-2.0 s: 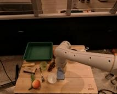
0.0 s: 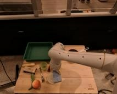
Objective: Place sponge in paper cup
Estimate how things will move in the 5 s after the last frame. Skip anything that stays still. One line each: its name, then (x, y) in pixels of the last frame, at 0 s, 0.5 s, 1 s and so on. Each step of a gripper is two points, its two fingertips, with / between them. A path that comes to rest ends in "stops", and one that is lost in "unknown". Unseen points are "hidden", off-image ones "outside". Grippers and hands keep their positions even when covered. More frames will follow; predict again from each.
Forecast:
blue sponge: (57, 76) (58, 77) (57, 76) (56, 77) (54, 77) (53, 77) stops
robot's right gripper: (54, 75)/(53, 74) (55, 75)/(53, 74) (53, 75)/(52, 74) (51, 75)/(49, 75) (51, 77)/(49, 77) (55, 77)/(45, 76) (57, 77)/(43, 75) (58, 77)/(43, 75) (58, 75)/(44, 73) (58, 74)/(44, 72) (58, 74)/(44, 72)

